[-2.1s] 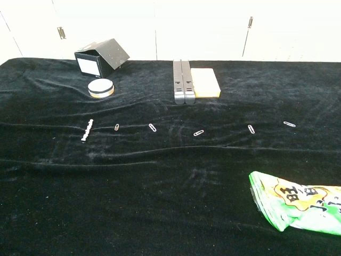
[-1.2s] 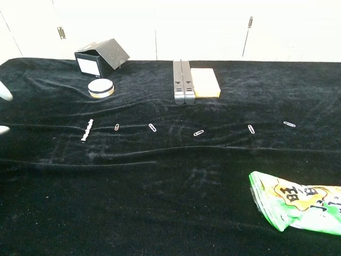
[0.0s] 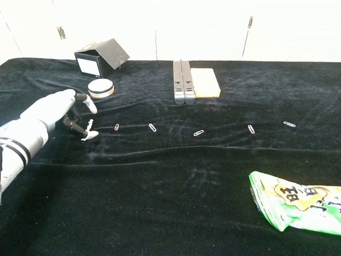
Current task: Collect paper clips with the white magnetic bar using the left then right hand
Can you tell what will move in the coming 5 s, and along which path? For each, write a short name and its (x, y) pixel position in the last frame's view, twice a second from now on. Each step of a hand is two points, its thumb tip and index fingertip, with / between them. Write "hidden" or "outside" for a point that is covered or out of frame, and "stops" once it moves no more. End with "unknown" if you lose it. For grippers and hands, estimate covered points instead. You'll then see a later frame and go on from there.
white magnetic bar: (87, 131) (87, 131) (81, 130) (75, 130) (75, 130) (75, 130) (75, 130) (74, 130) (70, 130) (80, 125) (100, 116)
left hand: (97, 133)/(96, 113) (94, 137)/(93, 114) (77, 134)/(76, 110) (45, 116)/(43, 89) (75, 123)/(72, 107) (87, 131)/(84, 116) (86, 132)/(82, 121) (82, 132)/(79, 124) (78, 129)/(74, 126) (88, 125)/(84, 120) (108, 116)/(104, 112)

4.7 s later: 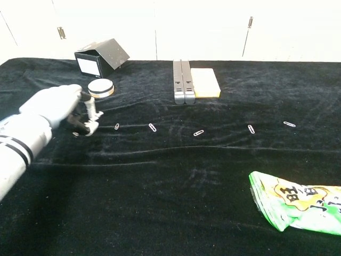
white magnetic bar: (88, 124) (107, 111) (120, 114) (130, 118) (132, 118) (159, 118) (166, 122) (167, 120) (172, 129) (176, 145) (176, 155)
small metal paper clip: (117, 127) (117, 127) (117, 127) (117, 127) (121, 126) (148, 127) (154, 129) (155, 128) (158, 138) (161, 156) (163, 166)
silver paper clip: (152, 127) (152, 127) (152, 127) (152, 127) (152, 127) (152, 127) (154, 127) (157, 126) (161, 135) (164, 152) (165, 160)
left hand: (97, 124)/(93, 119) (115, 110)/(111, 107) (127, 114)/(124, 111) (137, 117)/(134, 114) (139, 118)/(136, 114) (165, 118)/(162, 115) (172, 122)/(169, 119) (173, 121)/(170, 117) (179, 130)/(176, 125) (184, 147)/(180, 141) (181, 158)/(183, 130)

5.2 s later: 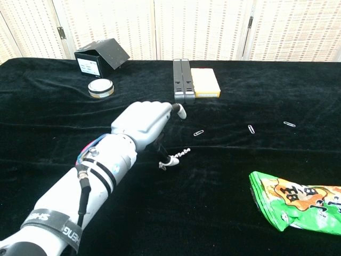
small metal paper clip: (163, 167) (163, 167) (163, 167) (163, 167) (163, 167) (163, 167) (163, 167) (163, 167) (163, 167) (163, 167) (168, 173)
left hand: (178, 161)/(184, 118) (137, 117)/(143, 70) (46, 99)/(49, 45) outside outside outside outside outside outside outside outside
right hand: outside outside outside outside (250, 140)/(236, 127) (215, 156)/(203, 146) (200, 158)/(188, 149) (191, 159)/(180, 151) (188, 157)/(179, 153) (187, 159)/(177, 155) (185, 158)/(181, 155)

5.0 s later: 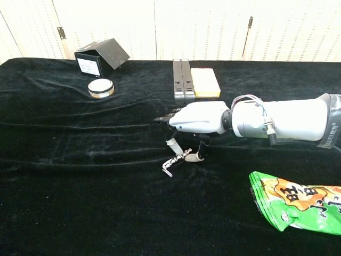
white magnetic bar: (177, 158) (177, 154) (180, 149) (183, 141) (188, 130) (218, 114) (249, 112) (260, 118) (264, 121) (272, 116) (305, 122)
small metal paper clip: (168, 173) (172, 173) (174, 168) (174, 159) (176, 147) (205, 129) (234, 125) (244, 130) (248, 132) (256, 128) (285, 136)
silver paper clip: (167, 163) (169, 161) (171, 156) (173, 148) (177, 136) (206, 119) (236, 116) (248, 121) (252, 124) (258, 119) (288, 124)
silver paper clip: (251, 129) (251, 129) (251, 129) (251, 129) (251, 129) (251, 129) (251, 129) (251, 129) (253, 127) (259, 122) (289, 128)
right hand: (185, 158)/(181, 155) (184, 153)/(181, 149) (187, 147)/(184, 144) (190, 140)/(187, 137) (196, 130)/(192, 125) (225, 114)/(223, 110) (255, 114)/(254, 109) (266, 120)/(265, 116) (270, 123)/(269, 119) (279, 118)/(278, 114) (312, 125)/(311, 119)

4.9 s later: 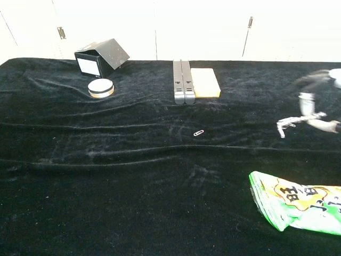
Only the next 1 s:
white magnetic bar: (302, 118) (319, 134) (313, 149)
small metal paper clip: (281, 133) (300, 148) (295, 157)
silver paper clip: (284, 121) (302, 138) (302, 153)
silver paper clip: (285, 124) (304, 141) (304, 156)
right hand: (309, 122)/(308, 116) (328, 137)/(324, 130) (329, 106)/(336, 86)

